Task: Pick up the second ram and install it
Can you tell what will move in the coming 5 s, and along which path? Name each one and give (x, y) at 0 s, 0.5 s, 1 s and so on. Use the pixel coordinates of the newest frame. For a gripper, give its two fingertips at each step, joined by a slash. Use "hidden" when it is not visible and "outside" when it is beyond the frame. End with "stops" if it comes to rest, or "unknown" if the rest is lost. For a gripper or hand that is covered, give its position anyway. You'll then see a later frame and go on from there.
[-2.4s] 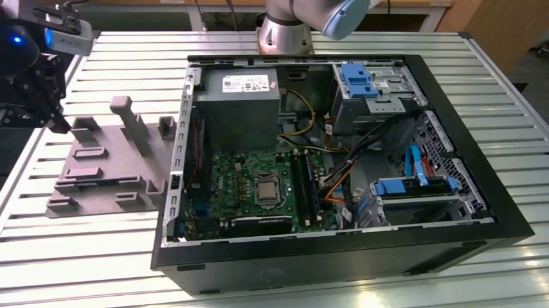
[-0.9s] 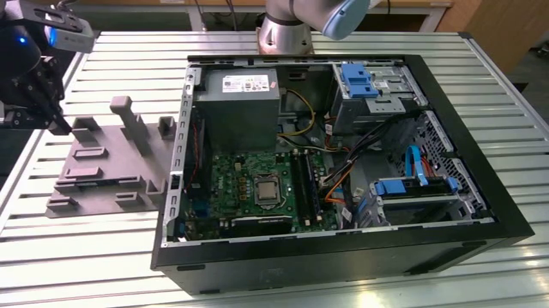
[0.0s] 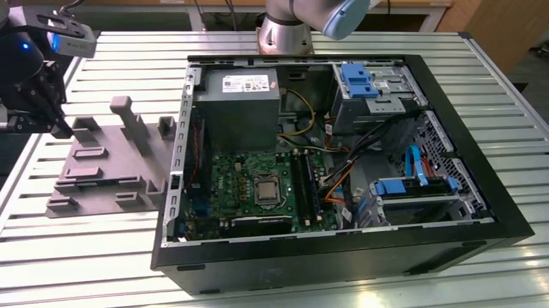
gripper: (68, 140)/(68, 140) (69, 141)/(69, 141) (70, 142)/(70, 143) (72, 144)/(72, 144) (73, 145)/(73, 146) (74, 147)/(74, 147) (75, 148)/(75, 148) (76, 149)/(76, 150) stops

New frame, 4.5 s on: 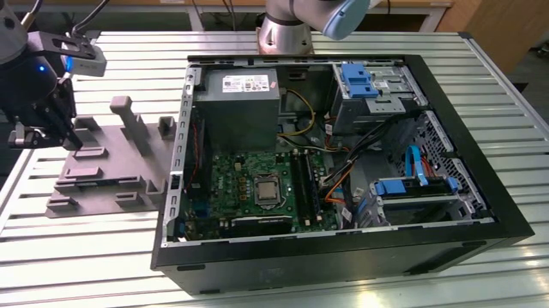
gripper: (78, 151)/(78, 152) (79, 152)/(79, 152) (80, 153)/(80, 153) (80, 154)/(80, 154) (81, 155)/(81, 155) (82, 156)/(82, 156) (83, 158)/(83, 158) (85, 159)/(85, 159) (86, 160)/(86, 160) stops

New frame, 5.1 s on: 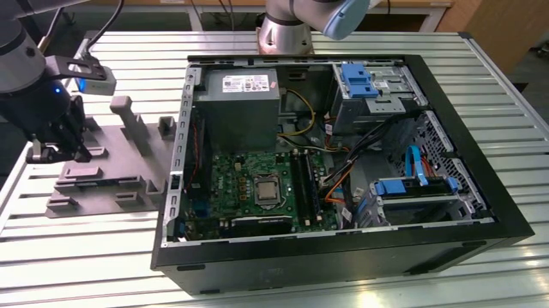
gripper: (88, 163)/(87, 163) (88, 165)/(88, 165) (88, 166)/(88, 167) (89, 169)/(89, 169) (90, 171)/(90, 171) (91, 172)/(91, 173) (92, 175)/(91, 175) stops

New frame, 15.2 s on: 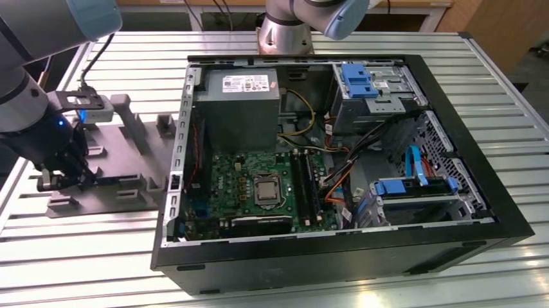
black RAM stick: (99, 181) (97, 180) (95, 178) (93, 175) (93, 174) (92, 172) (91, 170) (90, 169) (89, 167) stops
gripper: (92, 183)/(92, 184) (90, 181)/(90, 182) (88, 179)/(87, 179) (86, 177)/(86, 178) (85, 175)/(84, 176) (83, 174)/(83, 175) (82, 172)/(82, 173) (80, 171)/(80, 172) (79, 169)/(79, 170) stops

